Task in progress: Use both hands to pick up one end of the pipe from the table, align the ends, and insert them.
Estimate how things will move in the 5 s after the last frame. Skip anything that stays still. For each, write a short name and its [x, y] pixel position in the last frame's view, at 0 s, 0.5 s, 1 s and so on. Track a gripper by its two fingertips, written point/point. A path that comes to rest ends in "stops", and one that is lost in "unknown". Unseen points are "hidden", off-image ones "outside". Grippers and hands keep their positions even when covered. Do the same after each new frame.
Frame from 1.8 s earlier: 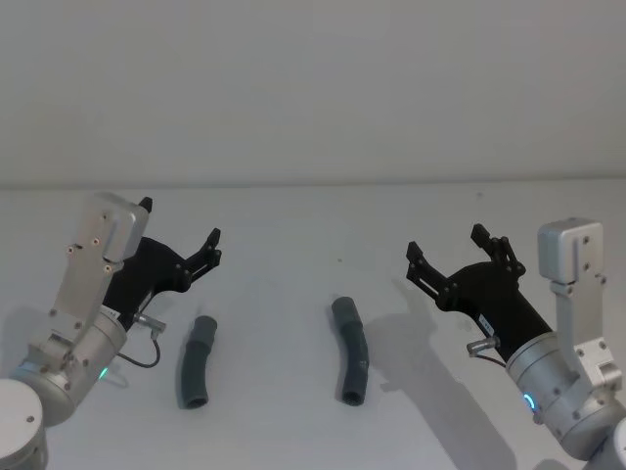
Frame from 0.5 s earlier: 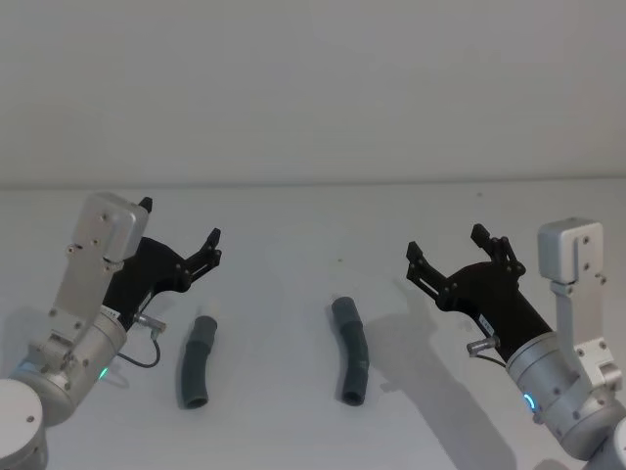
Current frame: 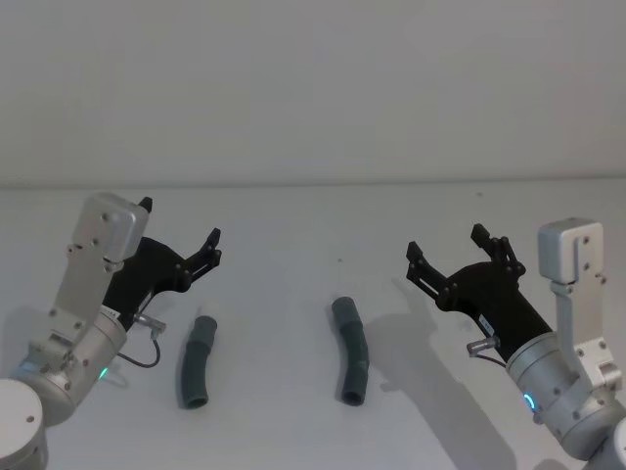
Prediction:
robot's left gripper: [152, 201]/[216, 232] [151, 201]/[216, 232] [152, 201]/[216, 232] [155, 200]/[218, 230] [175, 212]/[235, 241] [190, 240]/[251, 270] [176, 267]/[240, 293] [163, 292]/[229, 316] [156, 310]/[222, 333] [149, 330]/[214, 350] [145, 325]/[210, 343]

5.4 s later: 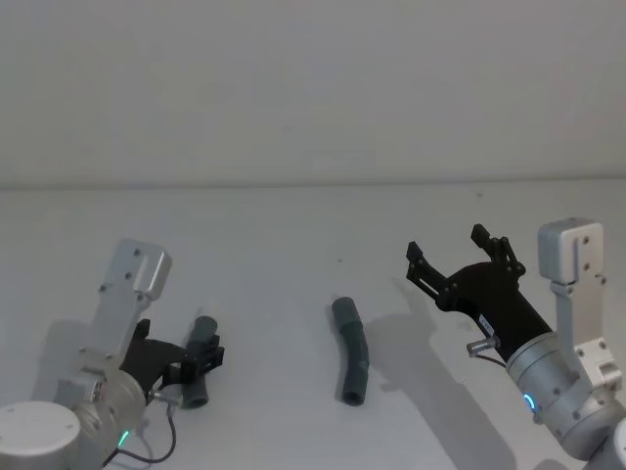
dark green hose with white connector: [198, 357] [198, 357] [198, 357] [197, 357] [196, 357] [197, 356] [198, 355] [198, 352] [196, 324] [195, 293] [199, 279]
robot's left gripper: [149, 322]/[213, 340] [168, 323]/[230, 343] [172, 324]/[233, 343] [175, 328]/[236, 348] [180, 331]/[232, 349] [194, 337]/[217, 345] [195, 337]/[216, 345] [195, 337]/[216, 344] [199, 305]/[218, 313] [199, 268]/[216, 281] [208, 257]/[221, 275]

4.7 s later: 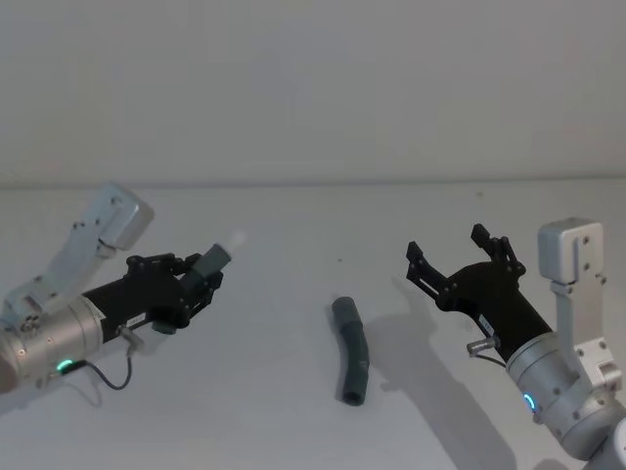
dark green hose with white connector: [195, 283] [202, 278] [212, 280] [217, 278] stops
robot's left gripper: [202, 261]/[218, 275] [213, 257]/[224, 277] [229, 260]/[234, 284] [239, 260]/[241, 286] stops
robot's right gripper: [411, 246]/[475, 227] [411, 246]/[475, 227] [411, 246]/[475, 227] [411, 246]/[475, 227] [409, 242]/[473, 225] [383, 245]/[446, 228] [359, 269]/[420, 245] [343, 290]/[401, 263] [331, 313]/[387, 283] [325, 332]/[379, 301] [317, 344]/[371, 312]

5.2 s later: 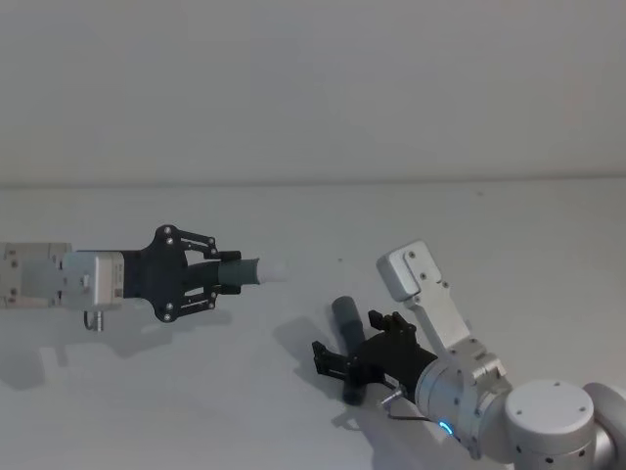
dark green corrugated hose: [354, 351] [354, 351] [353, 350] [350, 349] [351, 348] [354, 346] [371, 324] [388, 298] [399, 293] [395, 291] [387, 287]
robot's right gripper: [316, 347]/[369, 315] [317, 354]/[370, 322] [319, 358]/[371, 326] [328, 351]/[360, 332] [338, 346]/[352, 337] [341, 343]/[353, 335] [355, 320]/[366, 310] [374, 298]/[383, 283] [390, 298]/[394, 280] [389, 300]/[390, 282] [381, 293]/[381, 274]

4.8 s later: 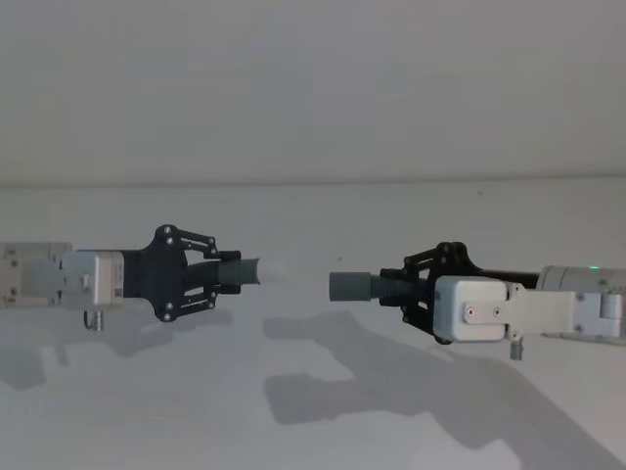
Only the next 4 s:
dark green corrugated hose: [391, 289] [379, 284] [368, 280] [356, 275] [350, 275] [345, 277] [337, 278] [331, 279] [329, 280]
robot's right gripper: [383, 297]/[383, 278] [374, 288]/[374, 269] [359, 283]/[360, 264] [348, 283]/[349, 264] [345, 284]/[345, 265] [338, 285]/[338, 266] [330, 288]/[330, 269] [325, 289]/[324, 270] [321, 291]/[321, 272]

